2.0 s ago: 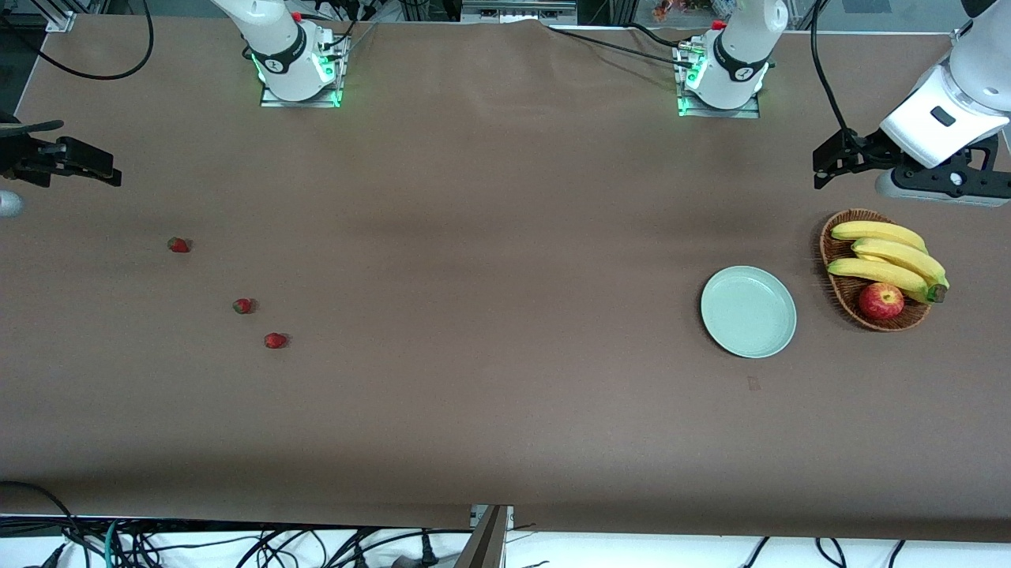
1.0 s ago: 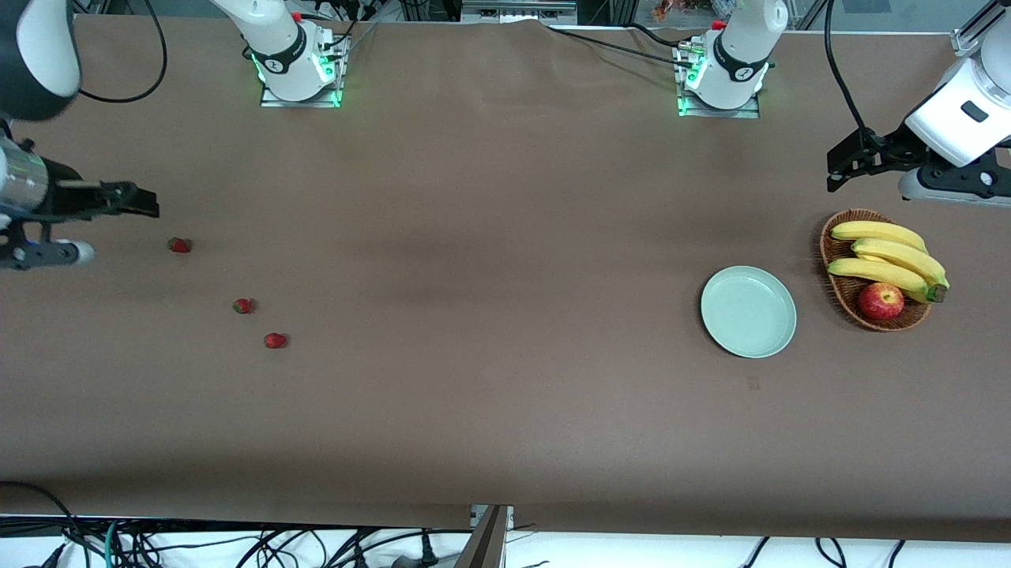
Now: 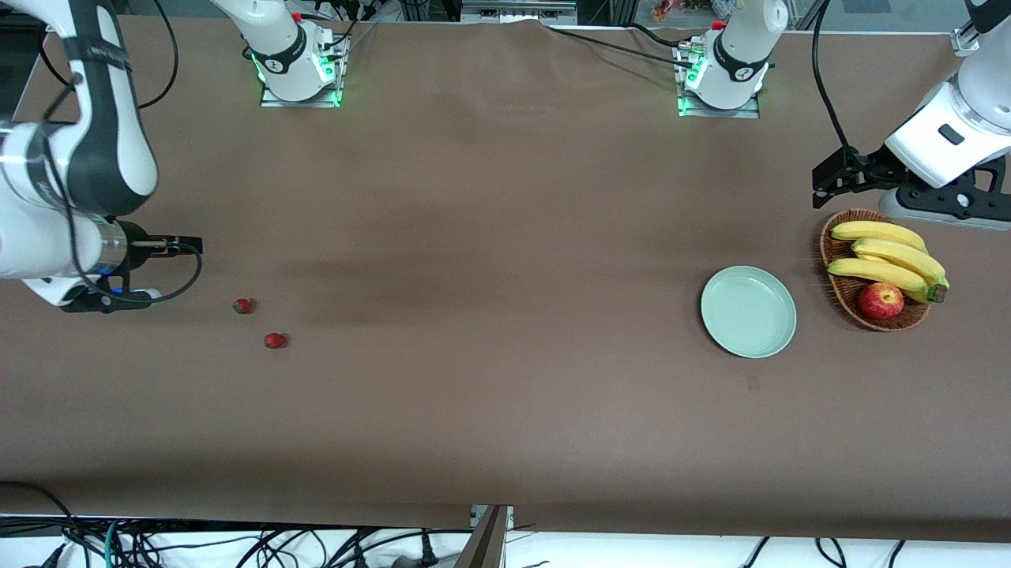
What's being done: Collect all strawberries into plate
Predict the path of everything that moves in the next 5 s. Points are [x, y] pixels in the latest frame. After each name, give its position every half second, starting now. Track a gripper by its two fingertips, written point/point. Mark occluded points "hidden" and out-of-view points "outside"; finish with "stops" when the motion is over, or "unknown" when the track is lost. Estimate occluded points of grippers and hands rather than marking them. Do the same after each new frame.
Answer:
red strawberry: hidden hidden [180, 245] [180, 245] hidden hidden hidden [469, 296] [542, 289] hidden [551, 289]
robot's right gripper: [146, 250]/[197, 248] [156, 245]/[200, 241] [151, 248]/[192, 240] [161, 250]/[190, 245] [169, 250]/[184, 247] [216, 278]/[231, 272] [341, 289]/[357, 287] [460, 295]/[475, 297] [535, 289]/[549, 291] [538, 293]/[566, 297] [429, 316]/[473, 322]

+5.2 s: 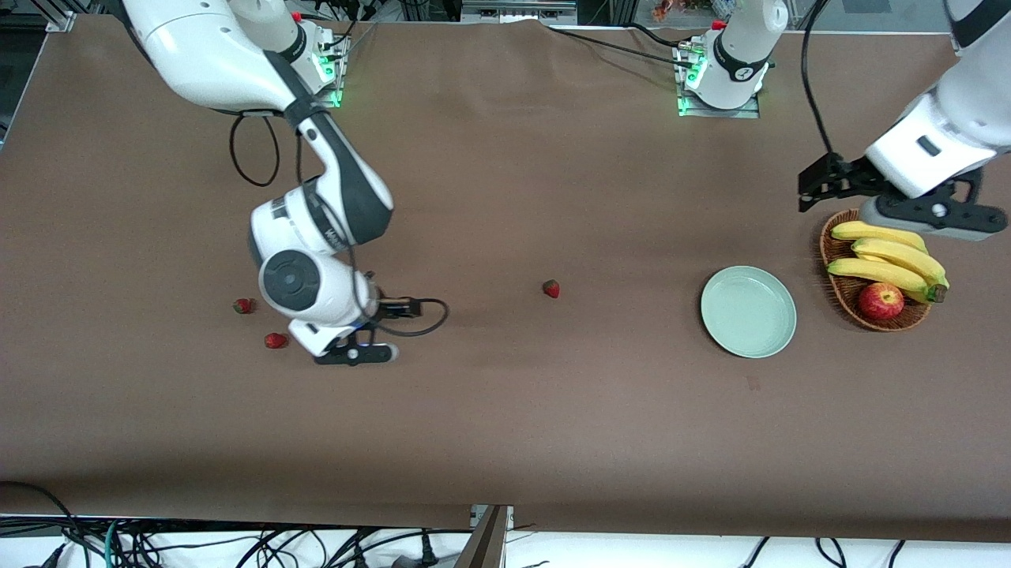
red strawberry: [243, 306] hidden hidden hidden hidden [243, 306] hidden hidden hidden [540, 317] [556, 315]
robot's left gripper: [804, 206]/[869, 216] [687, 231]/[741, 251] [582, 286]/[624, 306] [538, 276]/[578, 289] [522, 270]/[562, 275] [525, 271]/[564, 276] [528, 281]/[565, 289] [547, 287]/[560, 292] [661, 304]/[677, 311] [744, 314]/[758, 323] [735, 304]/[749, 312]
robot's right gripper: [366, 316]/[412, 314] [277, 319]/[322, 308] [220, 315]/[261, 299] [214, 311]/[253, 297] [226, 309]/[249, 301] [237, 310]/[250, 305] [317, 304]/[331, 301] [362, 295]/[376, 294] [434, 303]/[447, 304] [518, 312]/[530, 316] [557, 307]/[571, 311]

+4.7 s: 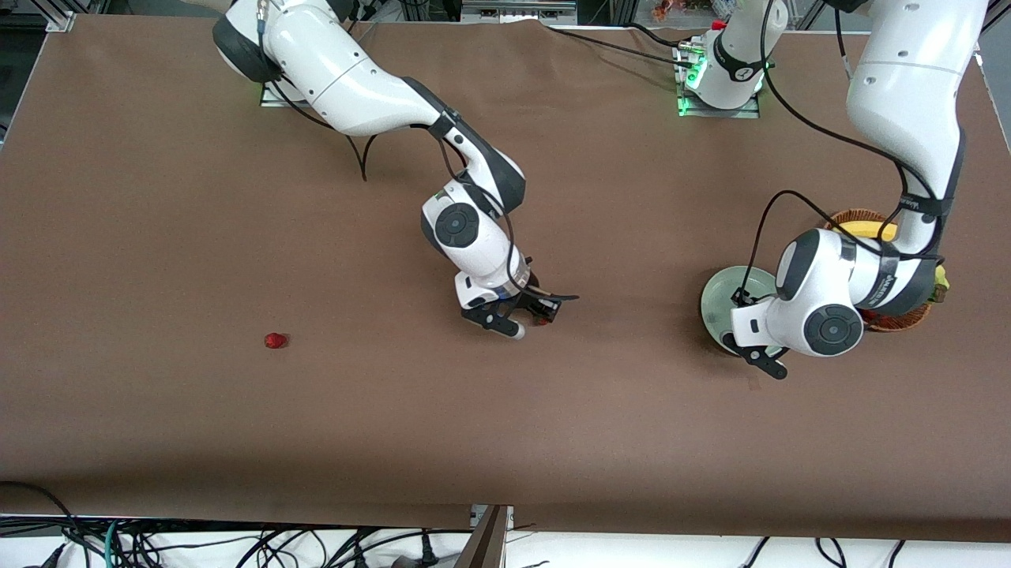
red strawberry: [540, 317] [567, 314] [569, 314] [569, 314] hidden hidden hidden hidden hidden hidden hidden
red strawberry: [275, 341] [275, 341] [275, 341] hidden [275, 341] [275, 341] [275, 341] [339, 327] [408, 313] [477, 298] [528, 291]
robot's left gripper: [744, 305]/[757, 313] [733, 303]/[756, 318] [714, 304]/[755, 326] [601, 291]/[646, 295] [555, 313]/[597, 315] [551, 312]/[592, 315] [552, 309]/[592, 312] [563, 313]/[578, 314] [612, 318]/[628, 319] [690, 314]/[706, 317] [745, 317]/[758, 326]
robot's right gripper: [539, 314]/[551, 319] [555, 303]/[577, 309] [448, 319]/[492, 324] [297, 324]/[340, 317] [255, 328]/[296, 318] [252, 342]/[288, 331] [264, 340]/[280, 334] [294, 334]/[309, 329] [373, 309]/[389, 308] [460, 294]/[476, 297] [559, 278]/[573, 284]

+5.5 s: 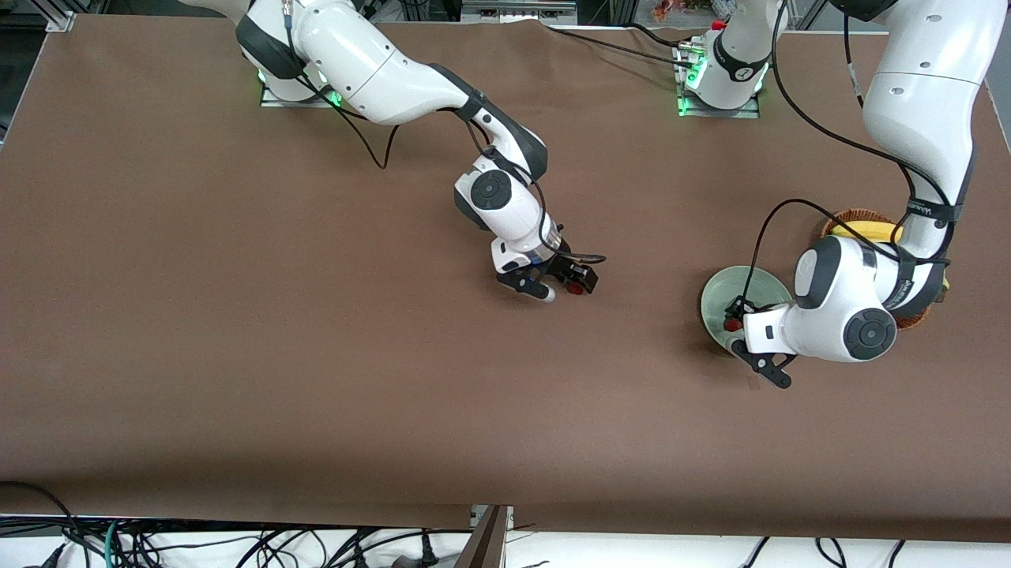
red strawberry: [573, 286] [573, 286] hidden hidden hidden hidden hidden hidden hidden [766, 328] [761, 336]
robot's left gripper: [730, 314]/[748, 328] [702, 307]/[736, 333] [620, 290]/[663, 299] [562, 288]/[602, 279] [555, 291]/[588, 282] [565, 288]/[579, 284] [613, 290]/[628, 289] [702, 306]/[718, 310] [769, 317]/[784, 324] [764, 319]/[777, 327] [761, 316]/[798, 338]
robot's right gripper: [565, 280]/[590, 289] [484, 298]/[527, 309] [357, 292]/[405, 291] [225, 248]/[280, 245] [127, 196]/[189, 199] [69, 162]/[134, 170] stops

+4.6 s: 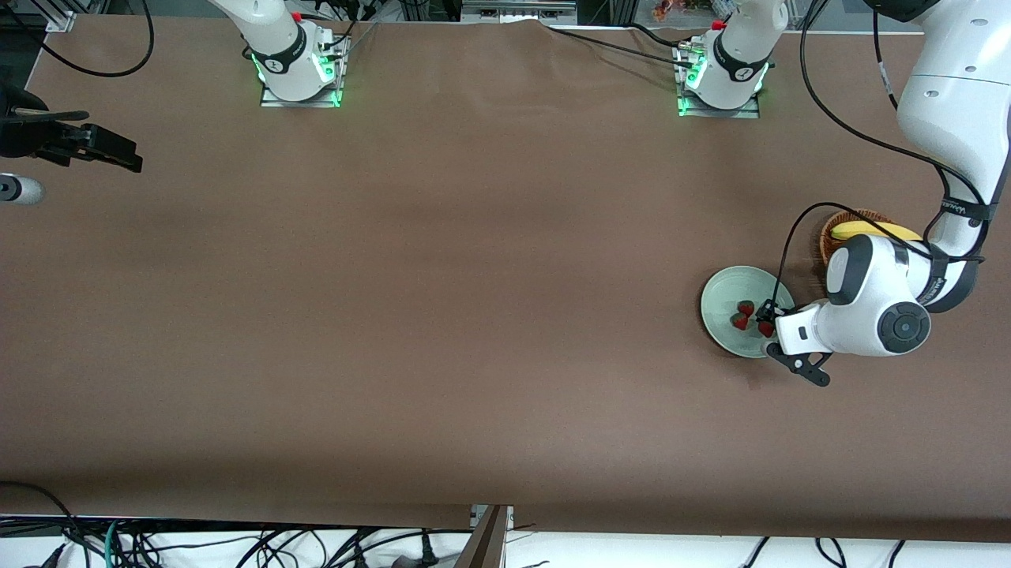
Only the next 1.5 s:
robot's left gripper: [761, 318]/[778, 328] [767, 316]/[807, 341] [788, 295]/[837, 320] [830, 249]/[894, 273]

